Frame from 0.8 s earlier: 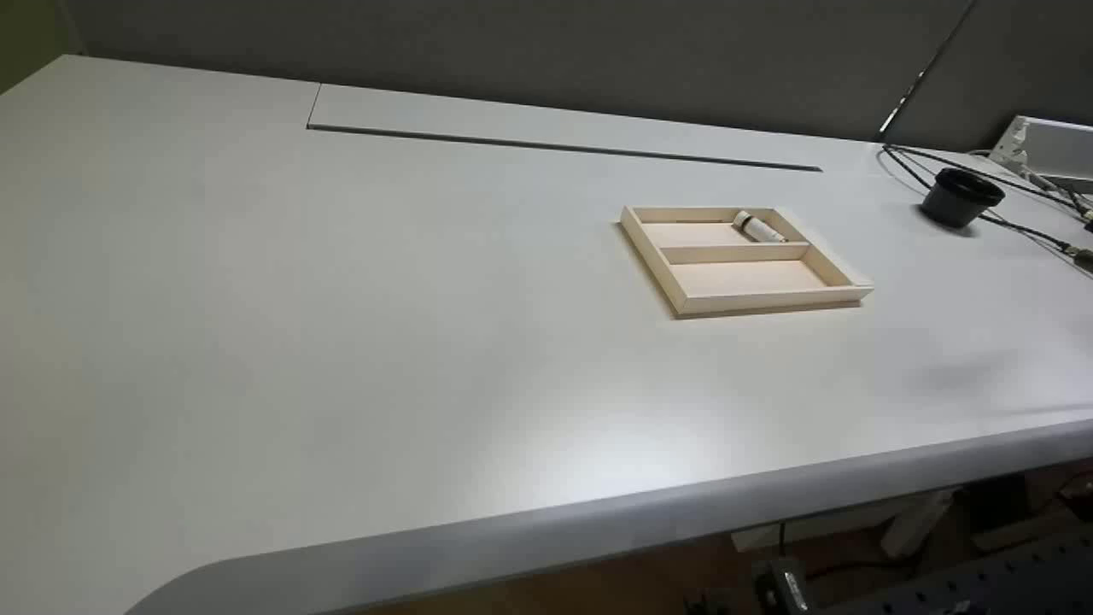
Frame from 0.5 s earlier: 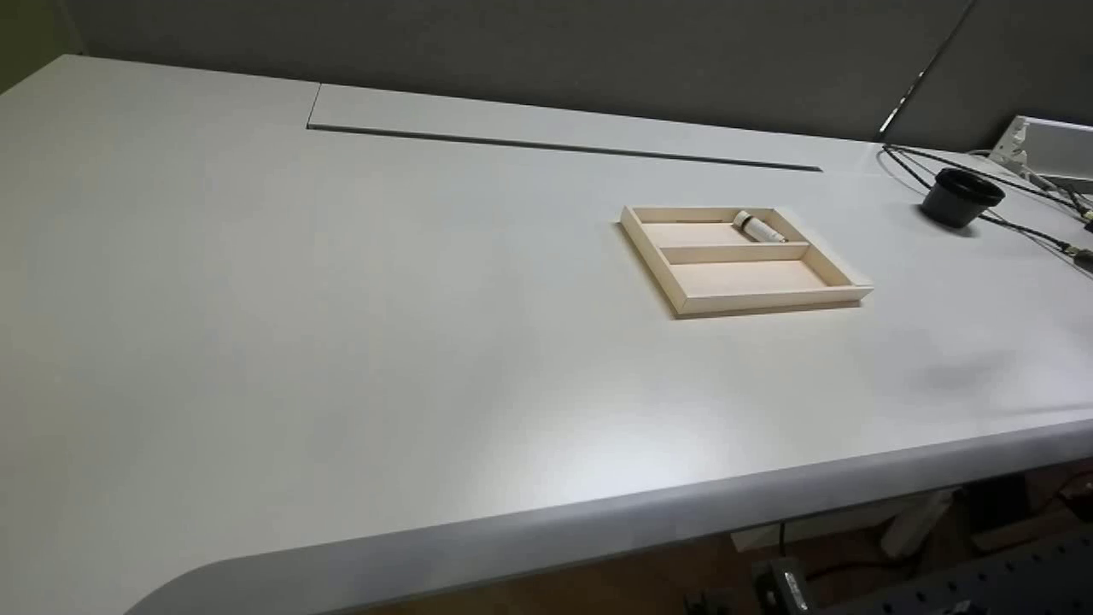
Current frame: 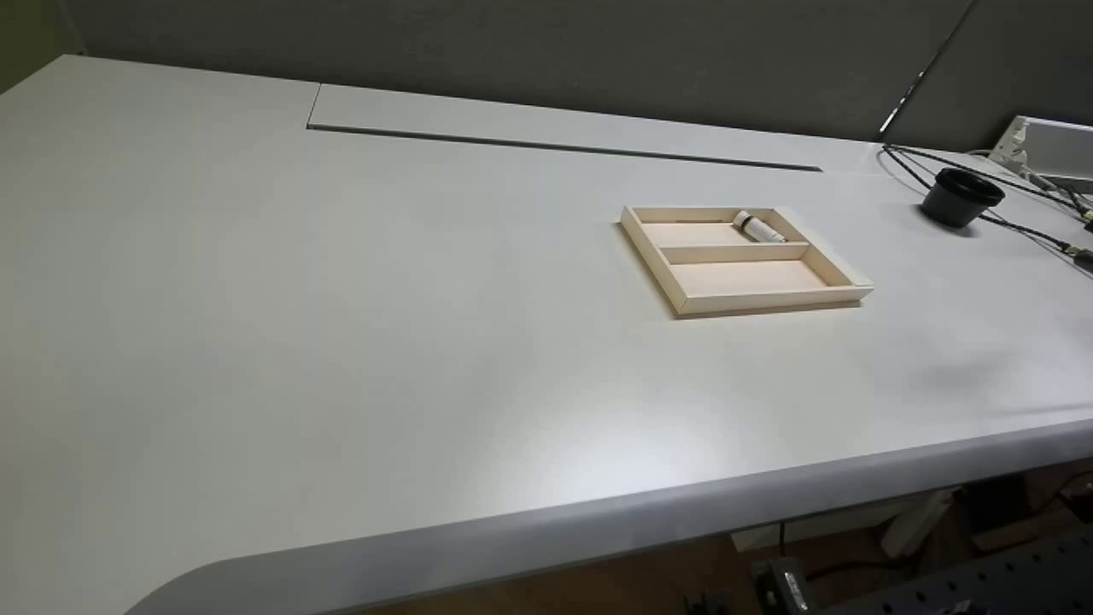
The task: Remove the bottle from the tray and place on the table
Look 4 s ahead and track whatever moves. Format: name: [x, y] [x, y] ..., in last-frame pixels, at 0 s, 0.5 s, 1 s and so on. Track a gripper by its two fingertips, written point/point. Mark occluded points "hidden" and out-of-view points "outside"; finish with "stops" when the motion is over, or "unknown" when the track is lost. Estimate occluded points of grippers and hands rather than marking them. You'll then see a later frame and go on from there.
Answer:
small white bottle: [758, 227] [758, 227] [758, 227] [758, 227] [758, 227] [758, 227] [758, 227] [760, 229] [763, 198]
black robot gripper: outside [1069, 38]/[1091, 51] [953, 74]/[990, 84] [833, 118]/[883, 123] [809, 151]/[860, 153] [757, 178]/[806, 174] [705, 205]/[751, 195] [747, 228]/[770, 222] [756, 200]/[774, 195]

